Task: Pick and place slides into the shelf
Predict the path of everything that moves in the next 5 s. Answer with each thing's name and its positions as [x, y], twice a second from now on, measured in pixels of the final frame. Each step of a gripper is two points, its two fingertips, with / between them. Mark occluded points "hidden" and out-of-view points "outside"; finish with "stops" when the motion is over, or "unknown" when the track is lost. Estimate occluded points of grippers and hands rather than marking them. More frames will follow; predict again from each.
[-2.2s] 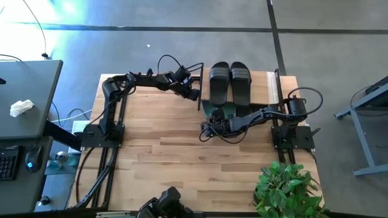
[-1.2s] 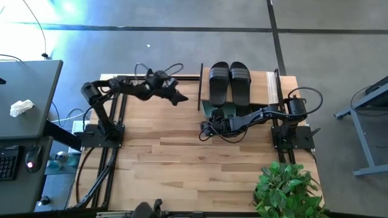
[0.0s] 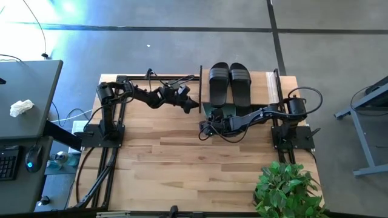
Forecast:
robot's left gripper: [201, 107]/[201, 107] [201, 107]/[201, 107] [196, 101]/[196, 101] [196, 101]/[196, 101] [196, 103]/[196, 103] [188, 105]/[188, 105] [183, 90]/[183, 90] [162, 66]/[162, 66] [140, 59]/[140, 59] [121, 59]/[121, 59] [135, 81]/[135, 81]
robot's right gripper: [209, 118]/[209, 118] [209, 118]/[209, 118] [209, 119]/[209, 119] [210, 133]/[210, 133] [226, 157]/[226, 157] [226, 159]/[226, 159] [207, 125]/[207, 125] [250, 91]/[250, 91] [291, 78]/[291, 78] [302, 79]/[302, 79] [297, 79]/[297, 79]

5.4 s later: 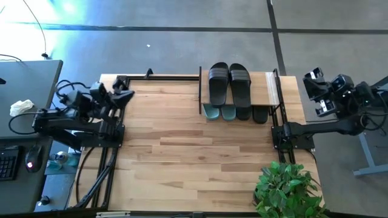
robot's left gripper: [136, 92]/[136, 92] [121, 89]/[121, 89] [110, 87]/[110, 87] [116, 90]/[116, 90] [133, 100]/[133, 100] [141, 106]/[141, 106] [146, 109]/[146, 109] [150, 112]/[150, 112] [153, 117]/[153, 117] stops
robot's right gripper: [302, 79]/[302, 79] [320, 79]/[320, 79] [333, 79]/[333, 79] [326, 80]/[326, 80] [299, 89]/[299, 89] [281, 94]/[281, 94] [275, 96]/[275, 96] [258, 111]/[258, 111] [248, 118]/[248, 118] [245, 118]/[245, 118] [246, 115]/[246, 115]

